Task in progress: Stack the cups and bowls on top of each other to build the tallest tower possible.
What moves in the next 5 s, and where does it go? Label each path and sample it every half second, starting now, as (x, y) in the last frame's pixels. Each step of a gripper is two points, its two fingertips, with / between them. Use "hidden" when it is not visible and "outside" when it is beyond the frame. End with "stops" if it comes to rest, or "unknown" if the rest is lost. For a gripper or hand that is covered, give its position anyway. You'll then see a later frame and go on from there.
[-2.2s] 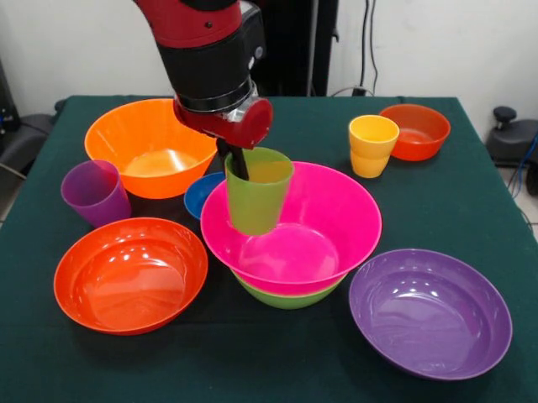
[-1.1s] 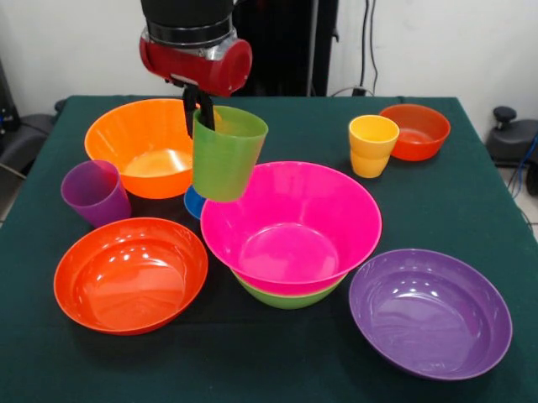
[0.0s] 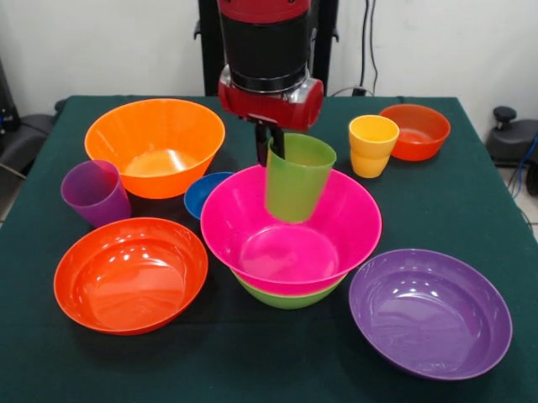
green cup: (299, 176) (293, 193) (286, 204) (288, 210) (286, 214) (283, 218) (282, 220) (282, 222) (286, 226) stops
large pink bowl: (291, 228) (291, 228) (291, 228) (291, 229) (291, 230) (291, 231) (290, 232) (290, 233) (293, 238) stops
gripper: (269, 165)/(269, 165) (269, 181)/(269, 181) (262, 192)/(262, 192) (265, 200)/(265, 200) (261, 208)/(261, 208) (256, 216)/(256, 216) (254, 221)/(254, 221) (253, 222)/(253, 222) (255, 226)/(255, 226) (259, 230)/(259, 230) (259, 230)/(259, 230)

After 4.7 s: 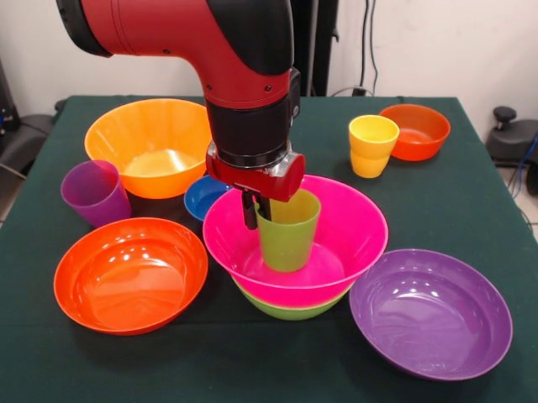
gripper: (259, 230)/(259, 230) (259, 230)/(259, 230) (259, 230)/(259, 230) (275, 242)/(247, 232) (282, 247)/(254, 236) (281, 245)/(253, 234) (276, 212)/(246, 201) (271, 166)/(240, 155) (232, 132)/(203, 119) (170, 141)/(146, 128) (156, 165)/(133, 152)

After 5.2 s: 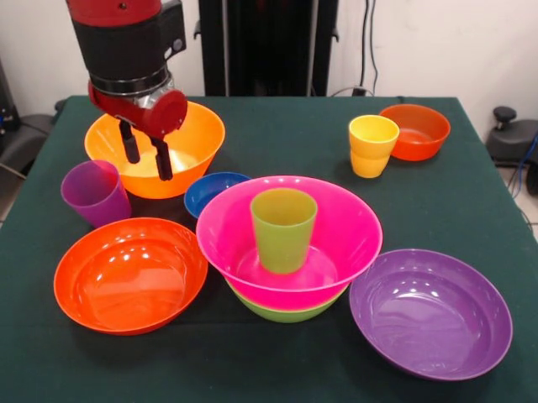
gripper: (163, 178)/(140, 166) (166, 189)/(143, 177) (150, 202)/(128, 190) (147, 206)/(125, 193) (146, 204)/(124, 191) (129, 234)/(104, 223) (115, 258)/(88, 249) (104, 275)/(77, 265) (102, 278)/(74, 269) (96, 276)/(67, 269) (80, 270)/(50, 263)

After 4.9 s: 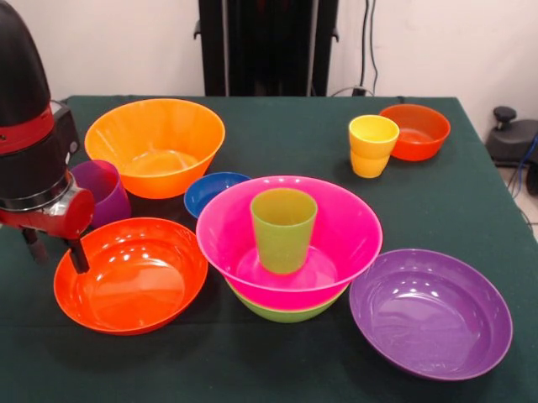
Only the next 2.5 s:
gripper: (82, 270)/(52, 264) (84, 269)/(55, 263) (103, 275)/(74, 269) (106, 277)/(78, 271) (104, 271)/(76, 265) (106, 251)/(78, 246)

